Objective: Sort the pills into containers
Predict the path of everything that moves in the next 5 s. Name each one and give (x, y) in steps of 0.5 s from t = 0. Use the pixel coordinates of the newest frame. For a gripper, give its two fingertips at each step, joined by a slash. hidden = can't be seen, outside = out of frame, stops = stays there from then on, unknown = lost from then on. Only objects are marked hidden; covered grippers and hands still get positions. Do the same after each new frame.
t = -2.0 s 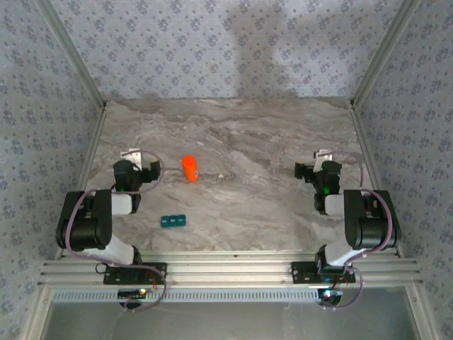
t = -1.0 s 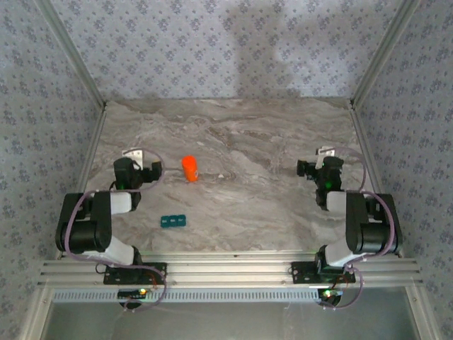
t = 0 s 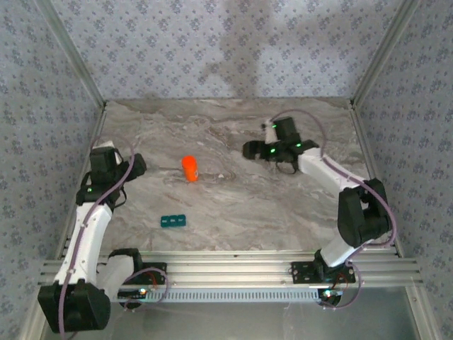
teal pill organizer: (173, 221) (173, 221) (173, 221) (173, 221) (173, 220) (173, 220) (172, 219) (199, 210) (214, 206) (216, 204) (217, 193)
robot's left gripper: (112, 171)/(137, 160) (110, 184)/(134, 170) (107, 182)/(131, 167) (105, 180)/(129, 166) (106, 180)/(129, 166) (106, 180)/(129, 166) (107, 181)/(129, 166) (109, 181)/(131, 166) (116, 180)/(136, 165) (119, 180)/(139, 165) (139, 172)/(157, 159)
robot's right gripper: (245, 151)/(264, 152) (188, 202)/(203, 189) (177, 216)/(188, 201) (177, 228)/(186, 211) (179, 227)/(186, 210) (180, 226)/(185, 211) (179, 224)/(183, 214) (203, 218)/(208, 210) (221, 213)/(230, 204) (222, 212)/(229, 204) (222, 204)/(229, 198)

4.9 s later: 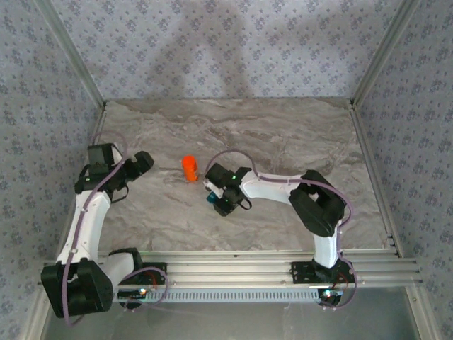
teal pill organizer: (217, 202) (218, 158) (214, 150) (206, 147) (205, 147) (204, 145) (204, 145) (205, 146) (210, 145) stops
robot's left gripper: (130, 175)/(149, 161) (165, 162)/(181, 150) (182, 145)/(195, 131) (192, 139)/(204, 125) (193, 137)/(204, 123) (193, 137)/(205, 124) (196, 139)/(208, 126) (198, 139)/(210, 125) stops
robot's right gripper: (223, 210)/(229, 203) (219, 169)/(227, 165) (215, 160)/(223, 158) (205, 158)/(213, 156) (203, 158)/(211, 156) (202, 156)/(210, 155) (202, 156)/(210, 154) (202, 156)/(210, 154) (207, 157)/(215, 156) (210, 152)/(218, 151) (205, 155)/(213, 154)

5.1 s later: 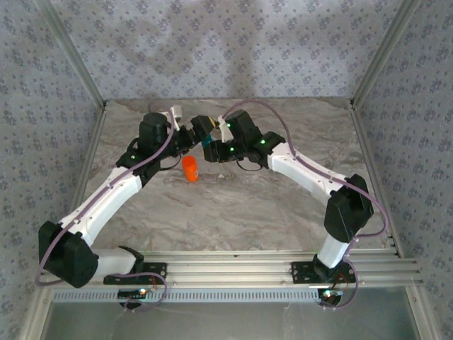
teal pill organizer: (208, 144) (208, 144) (208, 144) (210, 146) (231, 166) (228, 194) (228, 194) (233, 191) stops
robot's left gripper: (200, 137)/(213, 124) (200, 137)/(214, 124) (202, 135)/(216, 122) (203, 132)/(217, 119) (167, 137)/(183, 122) (168, 143)/(186, 130) (169, 144)/(186, 130) (175, 141)/(193, 129) (191, 149)/(214, 147) (190, 168)/(214, 169) (188, 168)/(212, 169)
robot's right gripper: (205, 155)/(213, 154) (204, 156)/(212, 155) (204, 155)/(212, 154) (207, 156)/(215, 155) (231, 177)/(239, 175) (231, 203)/(238, 199) (229, 205)/(239, 197) (250, 195)/(262, 189) (252, 184)/(265, 182) (243, 185)/(256, 184) (242, 189)/(253, 188)

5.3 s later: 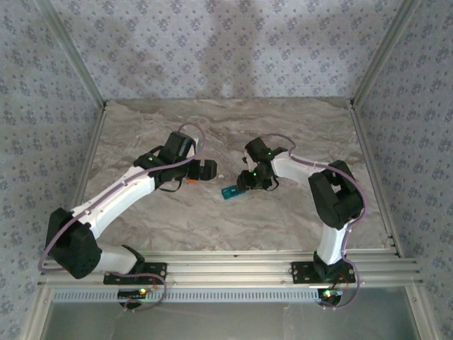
robot's left gripper: (188, 168)/(213, 169) (202, 181)/(224, 191) (206, 185)/(225, 198) (204, 178)/(224, 191) (202, 172)/(223, 184) (201, 173)/(221, 185) (210, 155)/(233, 165) (185, 136)/(210, 138) (149, 152)/(173, 145) (136, 166)/(157, 154) (133, 174)/(153, 160)
robot's right gripper: (241, 189)/(252, 188) (241, 189)/(252, 188) (240, 189)/(251, 189) (239, 189)/(250, 189) (239, 189)/(249, 189) (238, 189)/(248, 189) (238, 189)/(249, 189) (232, 170)/(244, 171) (218, 157)/(231, 156) (196, 161)/(211, 155) (182, 159)/(197, 151)

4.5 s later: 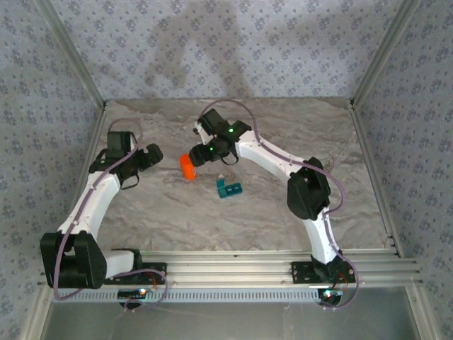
orange pill bottle: (188, 166) (188, 166) (188, 166) (192, 165) (196, 164) (210, 148) (237, 132) (245, 124) (244, 123) (238, 126) (234, 127)
robot's left gripper: (135, 167)/(157, 154) (133, 174)/(153, 160) (133, 174)/(153, 160) (134, 173)/(154, 159) (138, 169)/(157, 155) (146, 160)/(165, 147) (166, 150)/(187, 145) (185, 140)/(205, 144) (211, 133)/(229, 146) (216, 130)/(232, 145) (223, 126)/(236, 140)
robot's right gripper: (195, 161)/(210, 155) (182, 160)/(197, 151) (181, 166)/(194, 157) (181, 165)/(191, 158) (184, 165)/(193, 159) (203, 144)/(214, 139) (231, 125)/(242, 123) (245, 117)/(255, 118) (240, 108)/(250, 110) (234, 115)/(243, 118) (230, 116)/(238, 120)

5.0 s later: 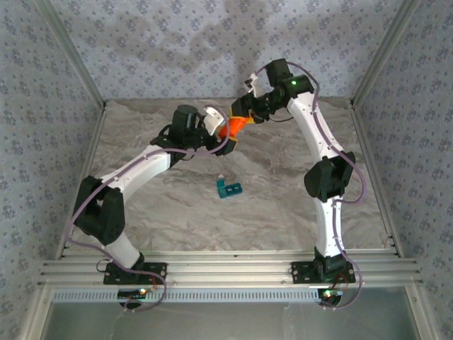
orange pill bottle: (234, 127) (233, 127) (233, 127) (229, 116) (226, 106) stops
robot's left gripper: (223, 126)/(236, 140) (227, 125)/(238, 136) (227, 127)/(237, 138) (229, 130)/(237, 138) (221, 114)/(230, 120) (224, 115)/(232, 121) (225, 113)/(234, 119) (226, 115)/(234, 120) (227, 113)/(235, 118) (228, 115)/(236, 119) (226, 112)/(233, 116)
robot's right gripper: (230, 116)/(238, 120) (229, 118)/(237, 121) (229, 118)/(237, 121) (229, 118)/(237, 122) (256, 100)/(264, 108) (253, 89)/(264, 100) (238, 87)/(250, 97) (231, 89)/(242, 98) (231, 92)/(239, 98) (233, 95)/(239, 98) (242, 87)/(251, 93)

